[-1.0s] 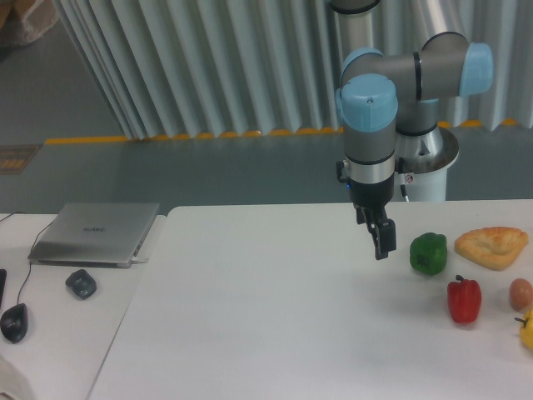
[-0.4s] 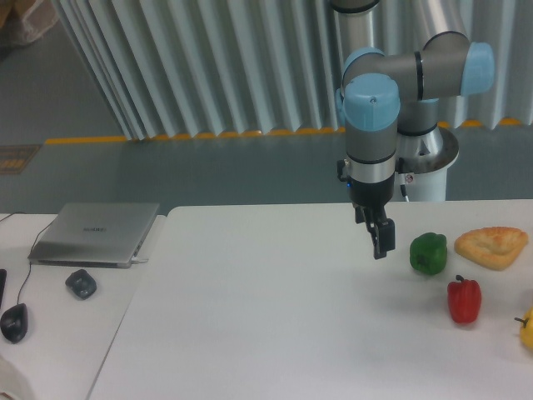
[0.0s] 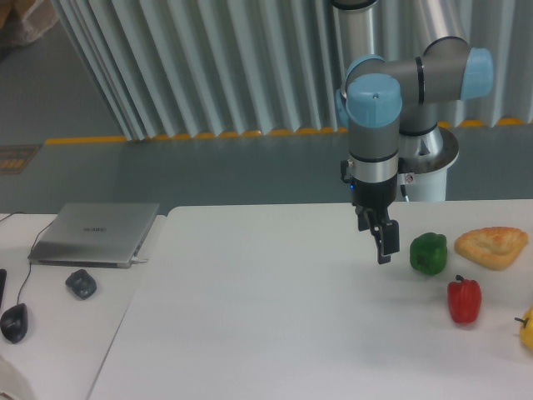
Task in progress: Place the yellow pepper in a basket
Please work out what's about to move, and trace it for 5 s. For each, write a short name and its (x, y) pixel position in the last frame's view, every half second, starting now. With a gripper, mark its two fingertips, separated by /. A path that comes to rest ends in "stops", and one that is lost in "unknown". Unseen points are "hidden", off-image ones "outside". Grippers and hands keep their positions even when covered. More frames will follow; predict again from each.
yellow pepper: (528, 330) (528, 330) (528, 330) (528, 330) (528, 330) (528, 330) (528, 330) (529, 333) (530, 339) stops
gripper: (384, 263)/(365, 233) (422, 258)/(397, 231) (469, 260)/(435, 233) (500, 275)/(471, 244) outside/(513, 261) outside outside outside outside outside outside

